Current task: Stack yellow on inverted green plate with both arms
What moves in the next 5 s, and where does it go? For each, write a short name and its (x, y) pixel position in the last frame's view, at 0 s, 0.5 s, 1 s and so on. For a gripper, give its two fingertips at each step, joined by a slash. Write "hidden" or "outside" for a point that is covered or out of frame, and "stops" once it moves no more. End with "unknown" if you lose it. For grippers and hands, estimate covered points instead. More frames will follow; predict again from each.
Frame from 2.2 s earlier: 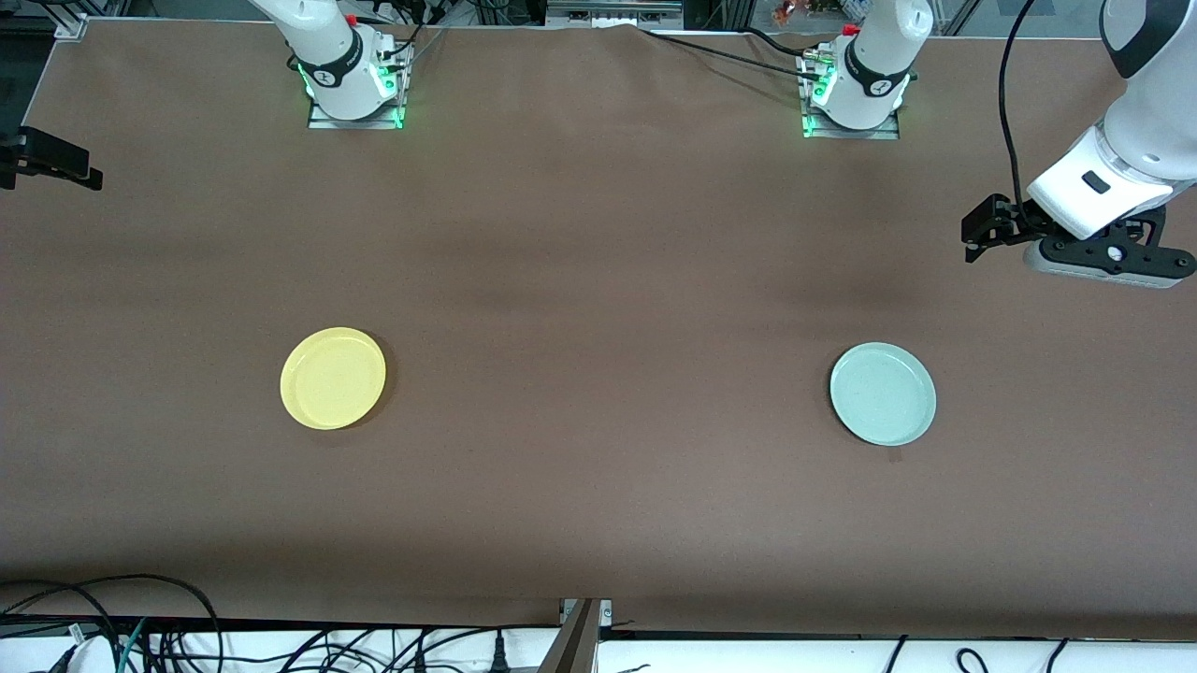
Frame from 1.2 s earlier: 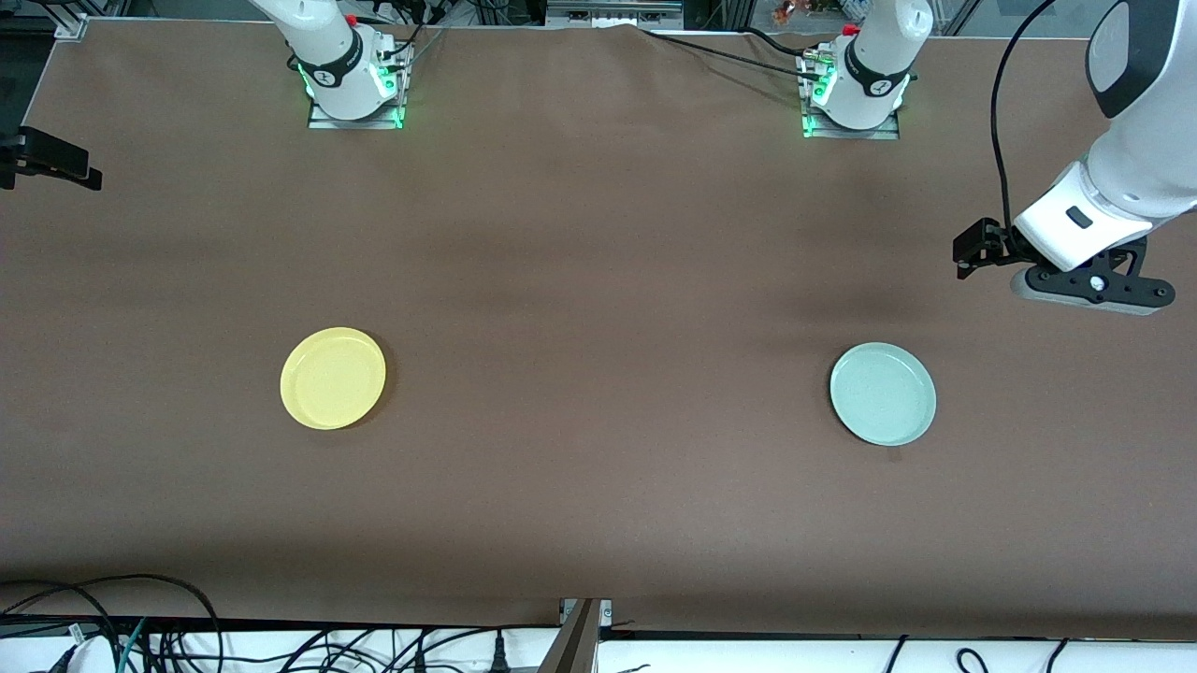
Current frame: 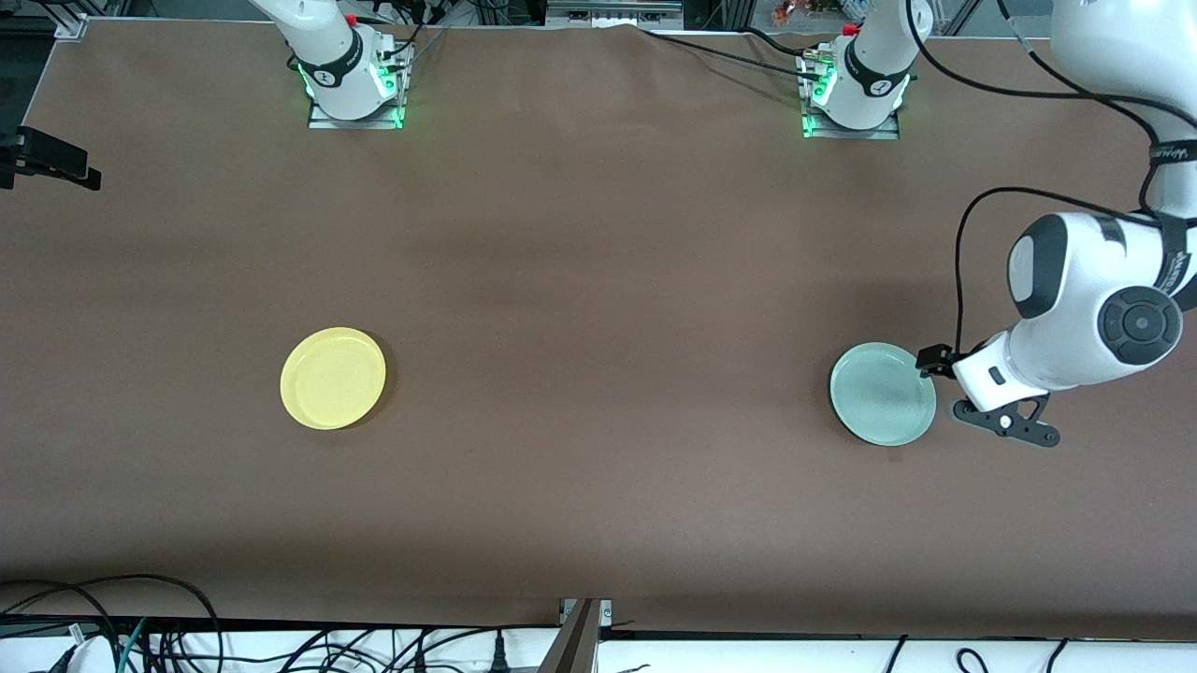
pale green plate: (883, 393) (883, 393) (883, 393) (877, 389) (870, 385) (860, 379) (827, 364) (774, 335) (734, 320) (726, 328) (714, 329)
robot's left gripper: (925, 372)/(983, 390) (914, 402)/(962, 428) (904, 398)/(948, 427) (902, 402)/(930, 424) (911, 411)/(916, 416) (907, 412)/(908, 413) (882, 396)/(884, 398) (804, 354)/(806, 355) (758, 322)/(759, 322) (737, 312)/(738, 311) (726, 304)/(726, 304)
robot's right gripper: (15, 180)/(95, 182) (14, 180)/(95, 182) (14, 180)/(95, 182) (14, 180)/(95, 182) (12, 180)/(92, 182) outside/(75, 187) (10, 189)/(85, 193) (46, 214)/(115, 218) (100, 273)/(161, 276) (196, 350)/(245, 354) (235, 365)/(279, 371)

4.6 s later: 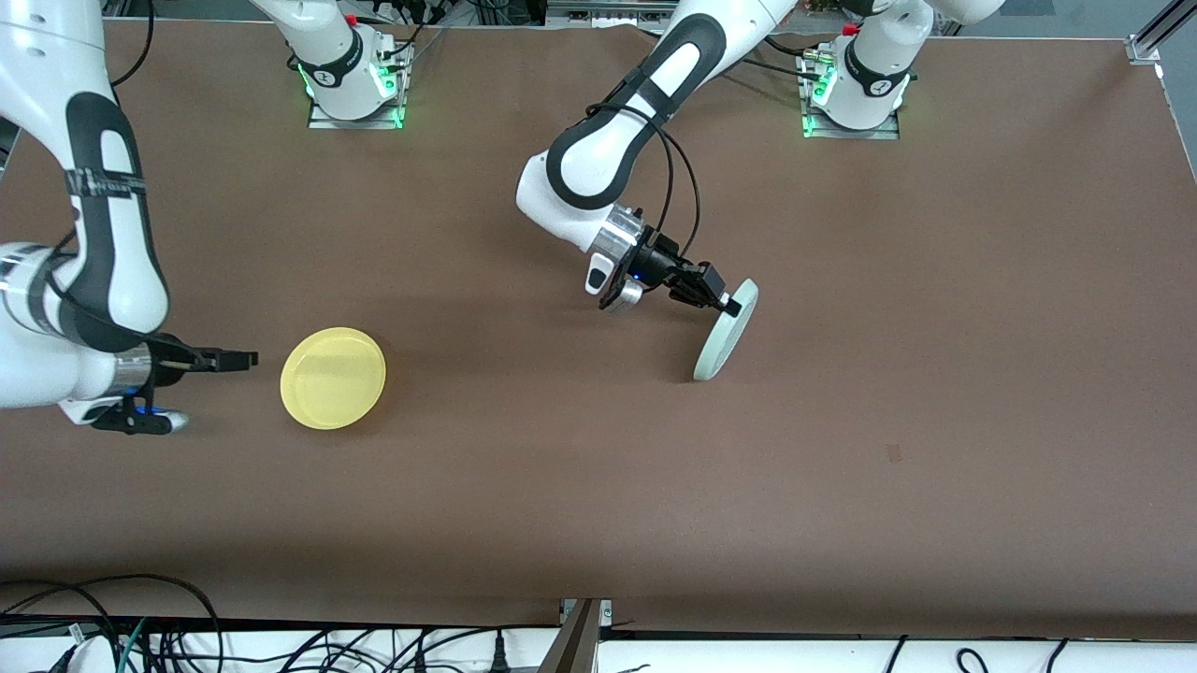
pale green plate: (726, 329) (713, 329) (704, 323) (690, 322) (669, 333) stops
yellow plate: (333, 378) (333, 378) (333, 378) (333, 378) (333, 378) (332, 378) (330, 378) (341, 382) (401, 385) (508, 390) (605, 365)
robot's left gripper: (739, 312)/(740, 311) (724, 304)/(724, 303) (711, 294)/(711, 294) (678, 291)/(687, 286) (608, 291)/(652, 279) (644, 330)/(702, 318) (781, 344)/(854, 345) (927, 321)/(1003, 334) (944, 279)/(1020, 296) (965, 298)/(1040, 309) (978, 279)/(1052, 283)
robot's right gripper: (205, 354)/(252, 358) (238, 366)/(282, 372) (264, 367)/(305, 374) (266, 366)/(307, 373) (266, 366)/(307, 373) (267, 367)/(307, 373) (283, 371)/(297, 373) (291, 375)/(294, 375) (349, 382)/(350, 382) (456, 375)/(457, 375) (577, 353)/(578, 353)

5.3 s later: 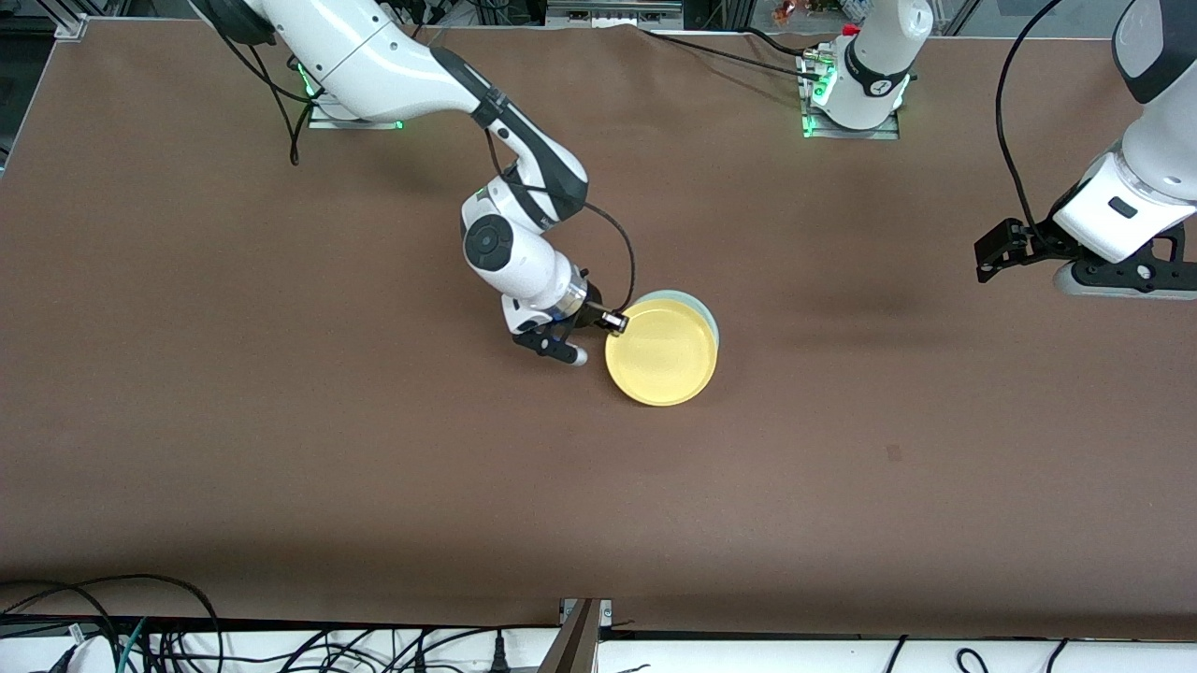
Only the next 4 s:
yellow plate: (660, 351) (667, 334) stops
robot's right gripper: (615, 332)/(616, 333) (624, 315)/(625, 316) (621, 310)/(622, 311) (622, 309)/(624, 309) (609, 319)/(631, 325) (484, 330)/(535, 343) (298, 346)/(358, 346) (133, 299)/(202, 301) (45, 206)/(125, 211)

